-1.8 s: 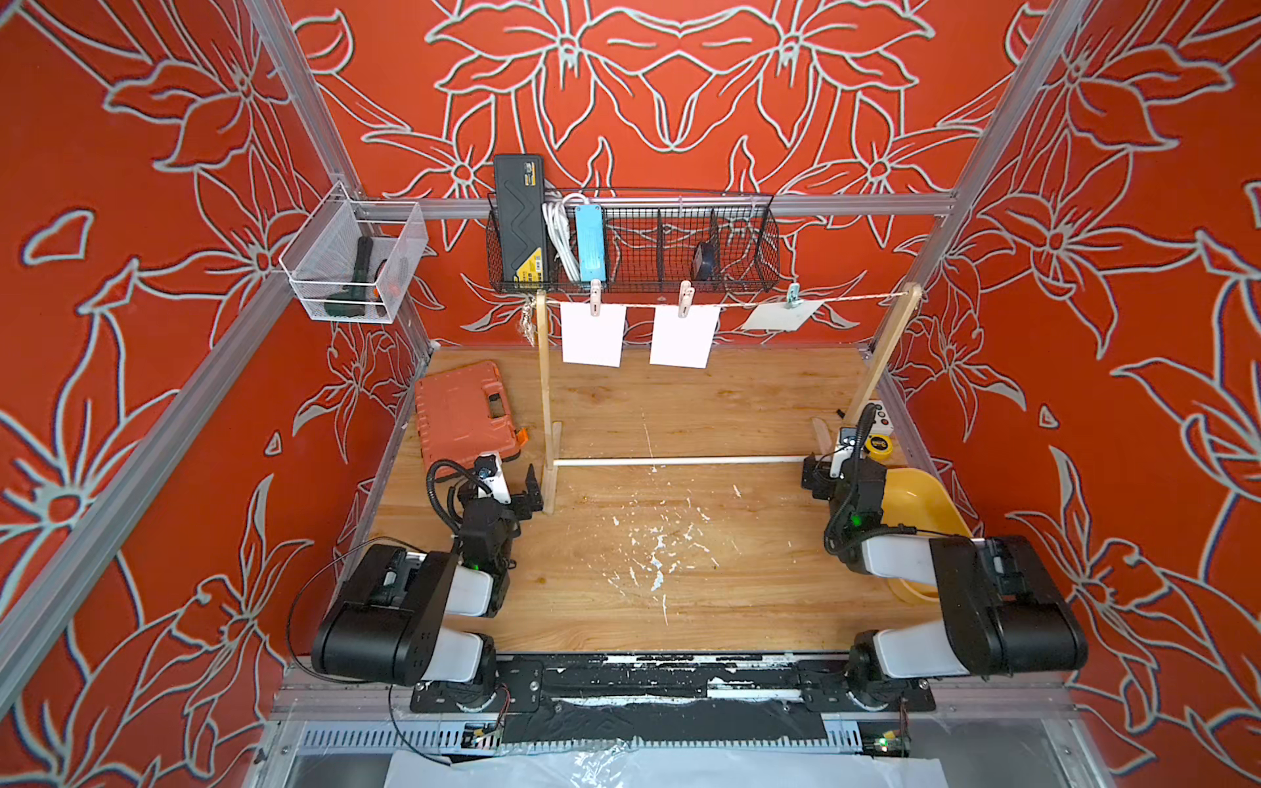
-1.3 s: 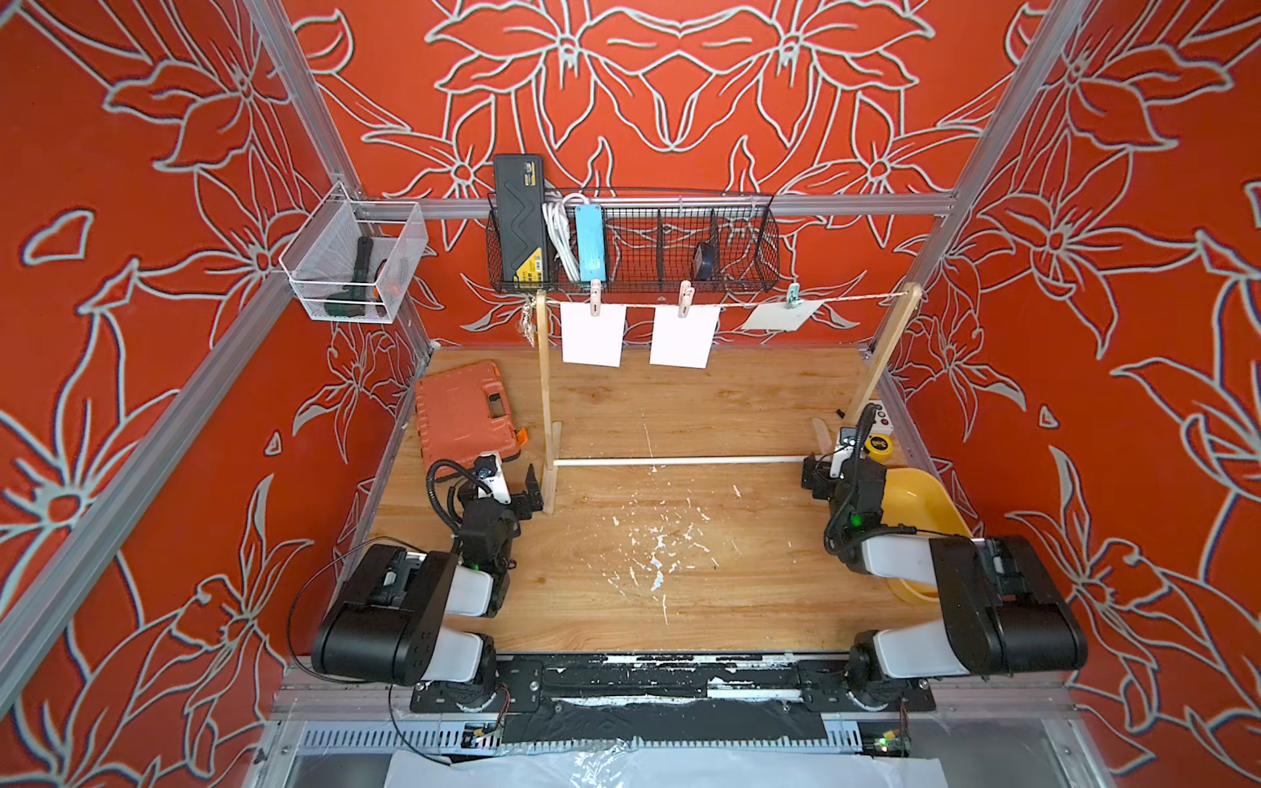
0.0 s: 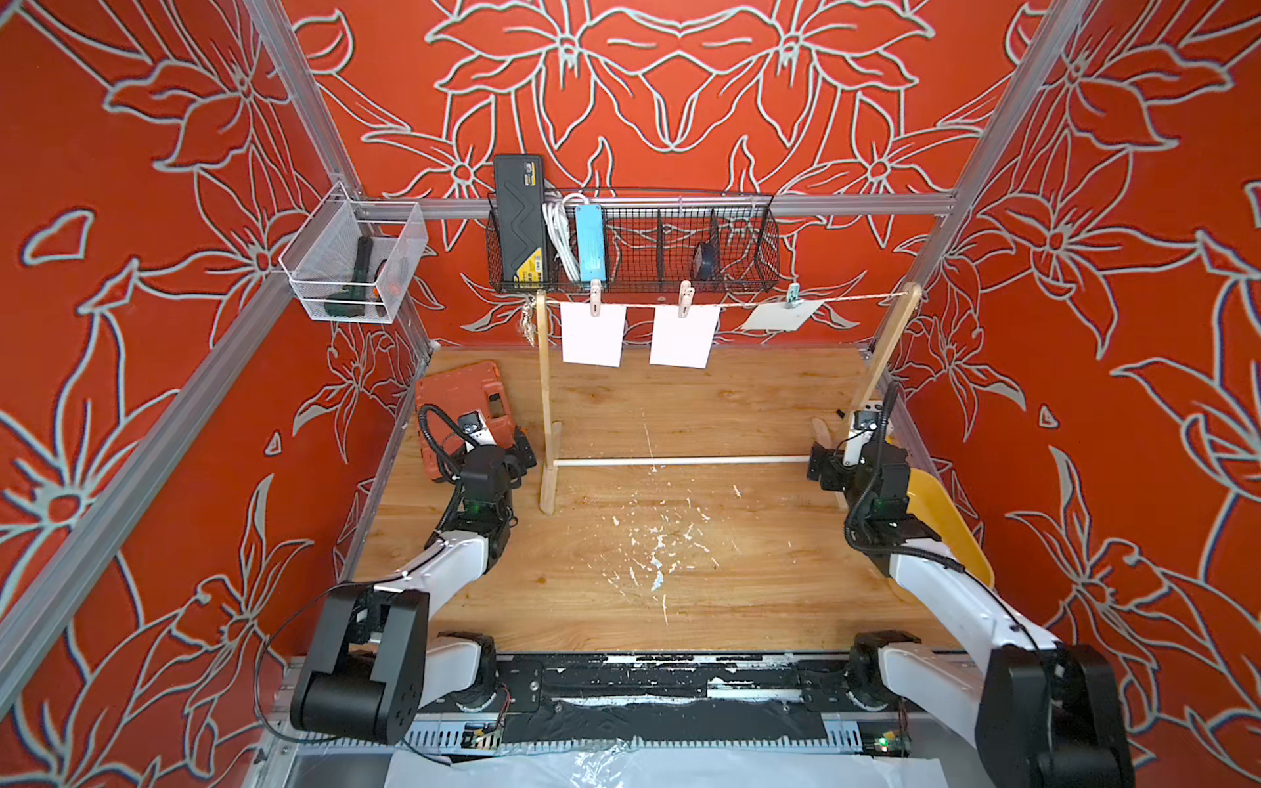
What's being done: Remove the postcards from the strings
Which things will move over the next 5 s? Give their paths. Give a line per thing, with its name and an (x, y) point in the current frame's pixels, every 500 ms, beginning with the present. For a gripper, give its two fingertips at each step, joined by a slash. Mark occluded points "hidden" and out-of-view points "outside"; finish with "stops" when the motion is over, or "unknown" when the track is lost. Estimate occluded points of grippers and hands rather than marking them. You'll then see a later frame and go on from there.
robot's left gripper: (469, 444)/(516, 428) (483, 434)/(523, 410) (551, 421)/(585, 417) (631, 436)/(664, 452) (701, 423)/(739, 453) (730, 377)/(776, 407) (733, 331)/(781, 354) (751, 314)/(795, 342) (762, 324)/(793, 351) (773, 346)/(785, 360) (769, 361)/(779, 373)
robot's right gripper: (816, 443)/(869, 448) (816, 417)/(864, 430) (817, 394)/(855, 398) (824, 345)/(867, 331) (813, 324)/(855, 302) (813, 317)/(854, 292) (818, 327)/(859, 299) (814, 335)/(854, 306) (814, 339)/(854, 309) (812, 336)/(852, 309) (811, 312)/(851, 287)

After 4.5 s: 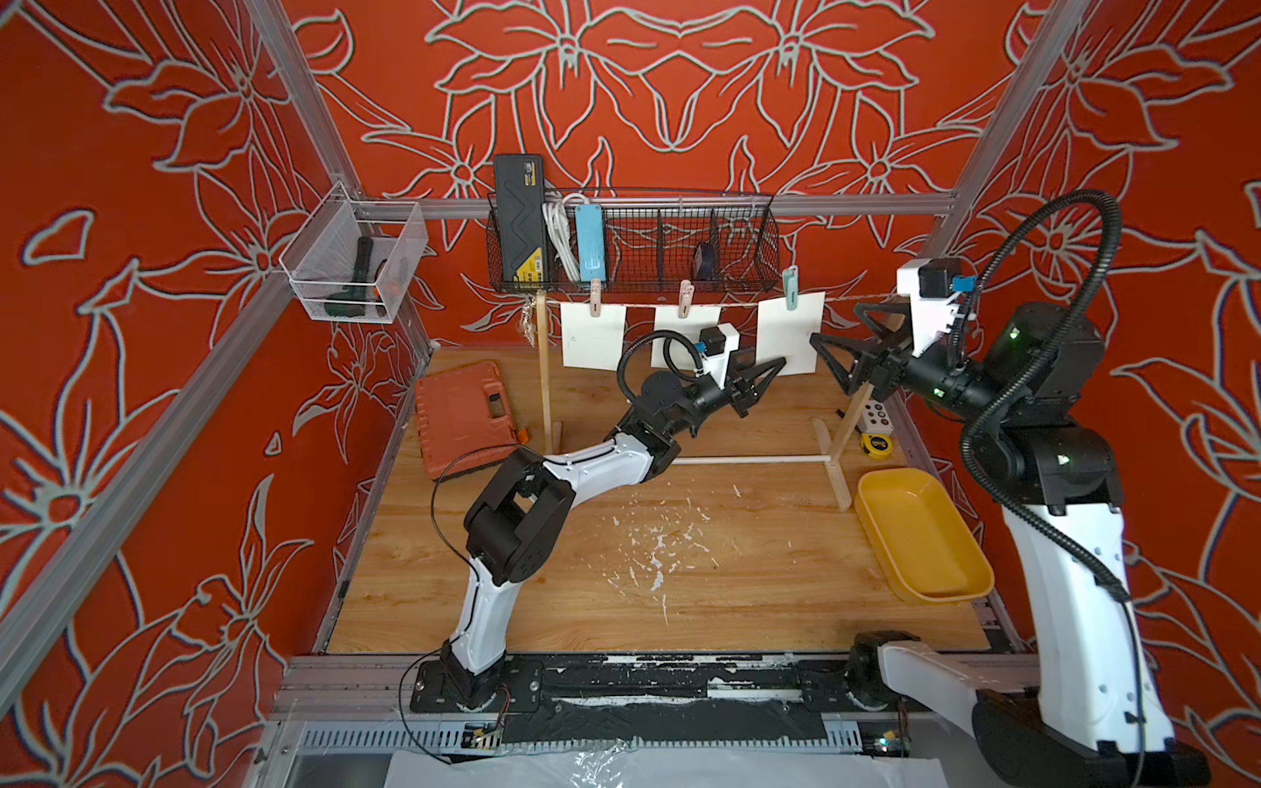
robot's left gripper: (772, 346)/(786, 361) (769, 360)/(779, 372) (774, 350)/(789, 372) (782, 369)/(792, 385) (782, 372)/(783, 374) (777, 371)/(778, 373) stops
robot's right gripper: (812, 337)/(852, 309) (812, 316)/(852, 291) (798, 296)/(834, 278) (802, 294)/(837, 277) (793, 284)/(822, 269) (799, 272)/(817, 258) (794, 272)/(801, 263) (790, 274)/(793, 264) (785, 277)/(786, 269) stops

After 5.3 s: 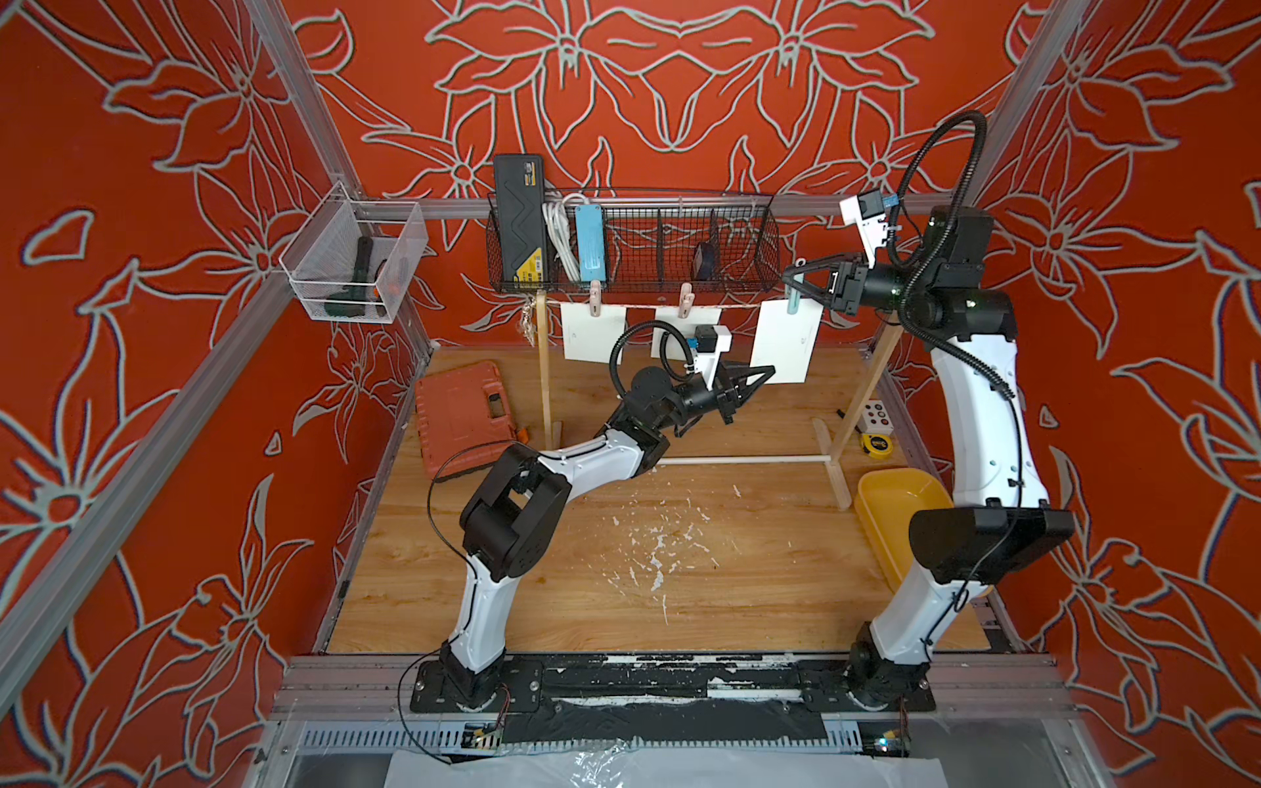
white postcard: (786, 341) (779, 373) (773, 404) (757, 435) (729, 465) (698, 486) (680, 489) (662, 492) (633, 500) (611, 514) (615, 520)
teal clothespin: (796, 290) (801, 285) (805, 280) (813, 295) (827, 339) (833, 401) (820, 438) (808, 474) (804, 487) stops
robot's left gripper: (773, 368)/(774, 369) (773, 370)/(774, 372) (769, 385)/(770, 386) (757, 411)/(758, 413) (725, 440)/(726, 441) (687, 461)/(689, 462) (677, 455)/(678, 456) (661, 458)/(662, 459) (623, 471)/(625, 471) (577, 488)/(599, 481) (559, 490)/(594, 479)
robot's right gripper: (784, 275)/(785, 272) (785, 267)/(788, 264) (794, 258)/(797, 255) (806, 265)/(811, 260) (818, 320)/(825, 316) (845, 394)/(855, 394) (872, 437)/(884, 442) (851, 452)/(876, 463) (830, 475)/(856, 488) (810, 484)/(845, 499) (799, 481)/(834, 494)

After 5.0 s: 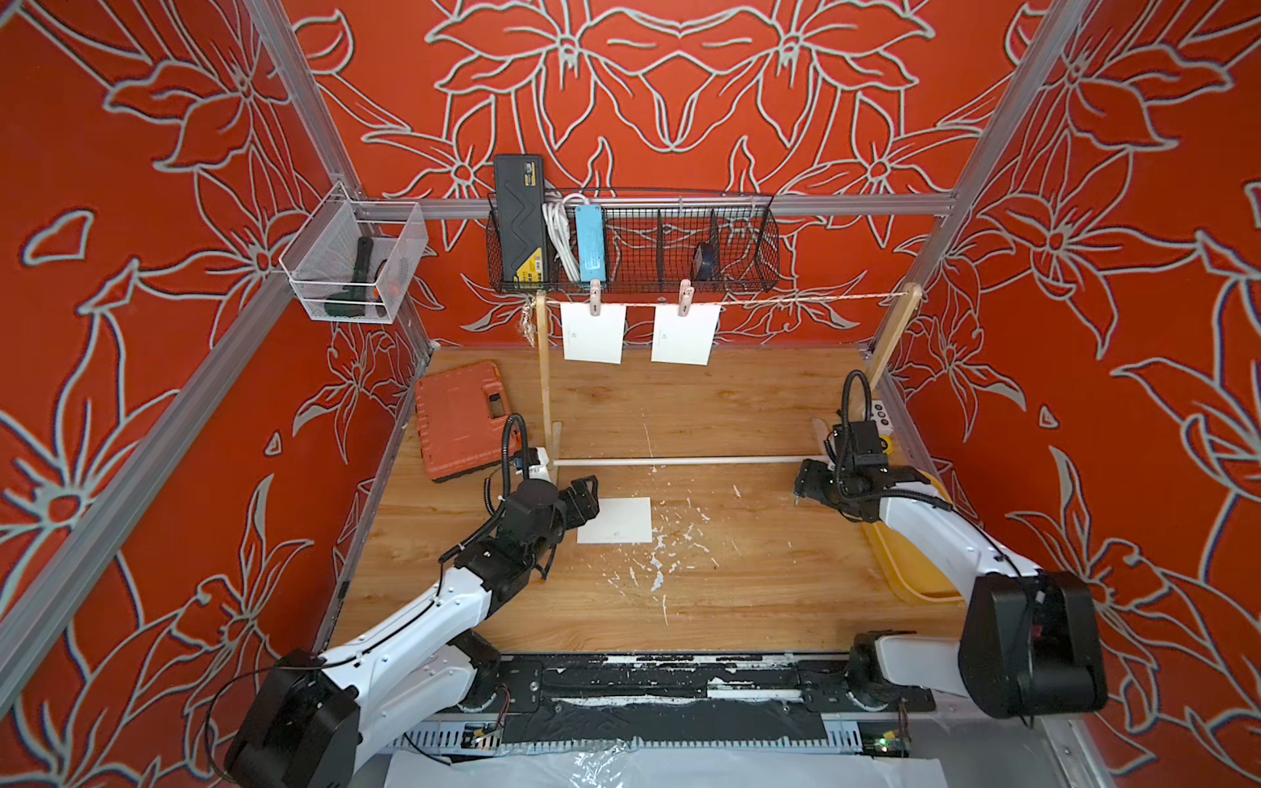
teal clothespin: (804, 487) (804, 487) (804, 487) (804, 487) hidden hidden (889, 532) hidden hidden hidden hidden
robot's left gripper: (559, 490)/(594, 479) (575, 499)/(608, 492) (578, 503)/(610, 496) (584, 503)/(614, 497) (613, 506)/(642, 508) (616, 505)/(646, 508) (615, 505)/(644, 508) (614, 488)/(644, 494) (642, 425)/(678, 440) (649, 361)/(696, 377) (639, 338)/(686, 353)
robot's right gripper: (799, 481)/(834, 494) (792, 479)/(821, 489) (795, 487)/(812, 492) (800, 481)/(816, 486) (855, 483)/(872, 492) (887, 507)/(903, 520) (892, 497)/(917, 520) (833, 457)/(864, 475) (790, 434)/(821, 438) (769, 438)/(798, 429) (766, 437)/(791, 422)

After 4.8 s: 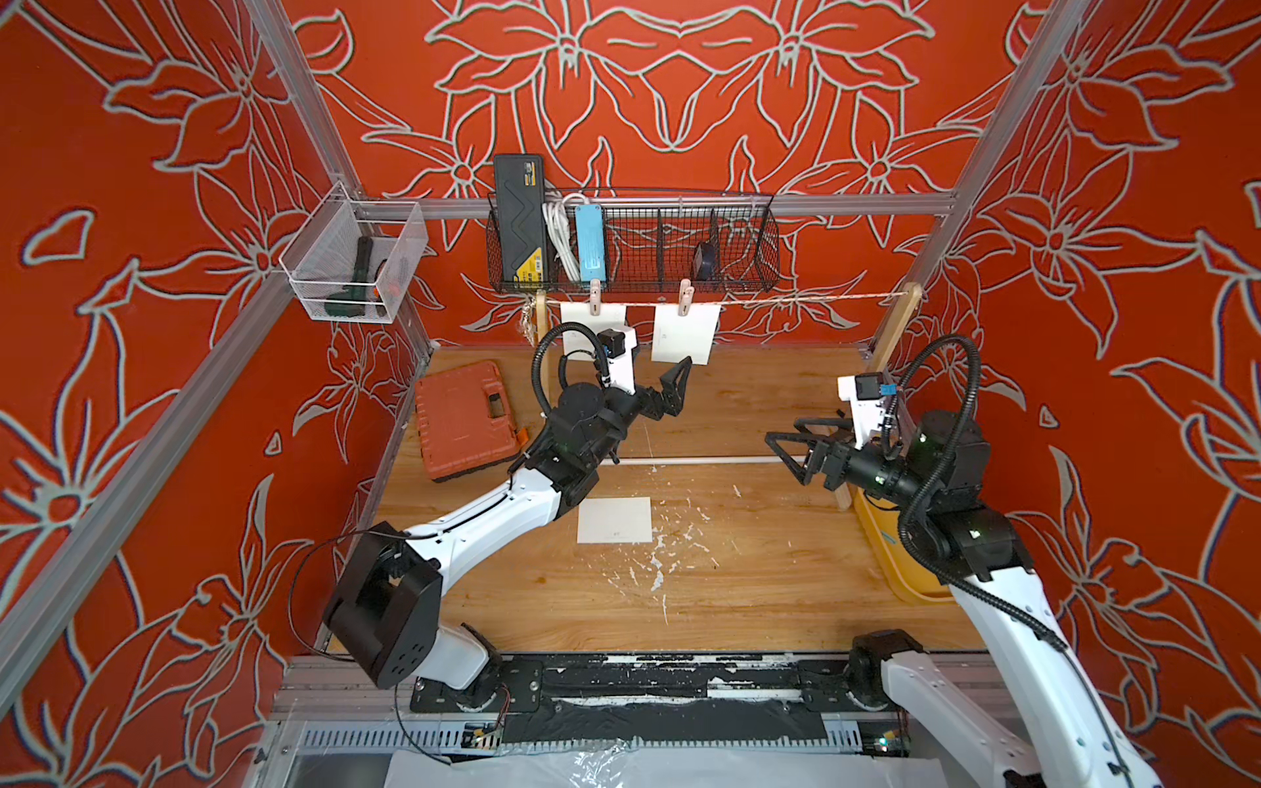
robot's left gripper: (642, 344)/(690, 360) (643, 329)/(688, 346) (658, 329)/(696, 349) (666, 350)/(691, 369) (670, 368)/(687, 383) (675, 379)/(681, 385) (675, 371)/(676, 372) stops
robot's right gripper: (767, 437)/(794, 423) (764, 437)/(789, 422) (762, 437)/(786, 422) (762, 437)/(786, 422) (763, 434)/(787, 420) (762, 432)/(787, 419) (763, 415)/(787, 402) (758, 360)/(780, 341) (749, 298)/(770, 281) (706, 267)/(722, 255) (678, 279)/(688, 269)

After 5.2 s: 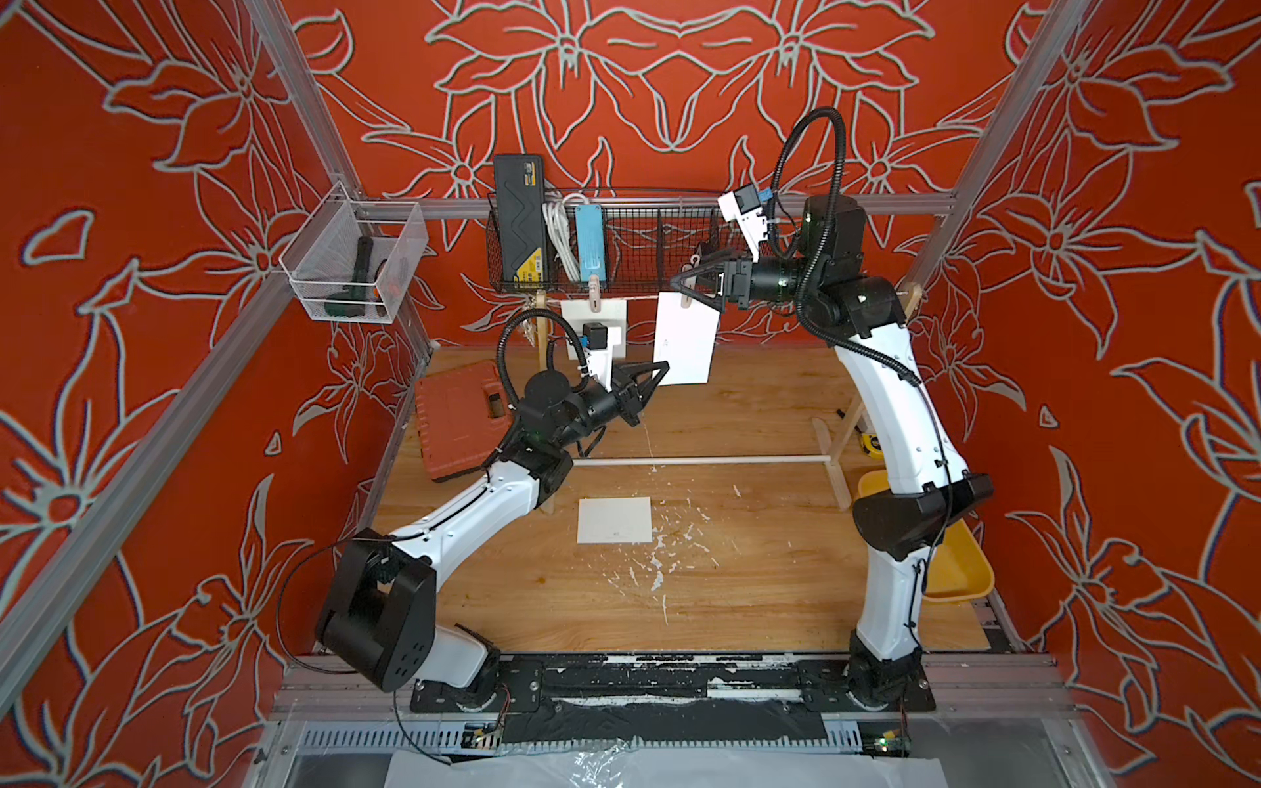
white postcard: (615, 520) (615, 520) (615, 520) (615, 520) (615, 520) (615, 520) (615, 520) (615, 520) (615, 520) (615, 520) (597, 540)
white postcard: (686, 339) (684, 339) (684, 339) (684, 339) (684, 339) (685, 339) (686, 339) (686, 340) (688, 341) (692, 372) (672, 494)
robot's left gripper: (666, 364)/(667, 365) (663, 363)/(664, 364) (662, 362)/(663, 363) (662, 361)/(663, 362) (663, 363)/(664, 363) (663, 363)/(664, 364) (665, 364)/(666, 365) (665, 365)/(666, 365) (666, 366)/(667, 367) (666, 380)/(667, 381) (664, 393)/(665, 394)

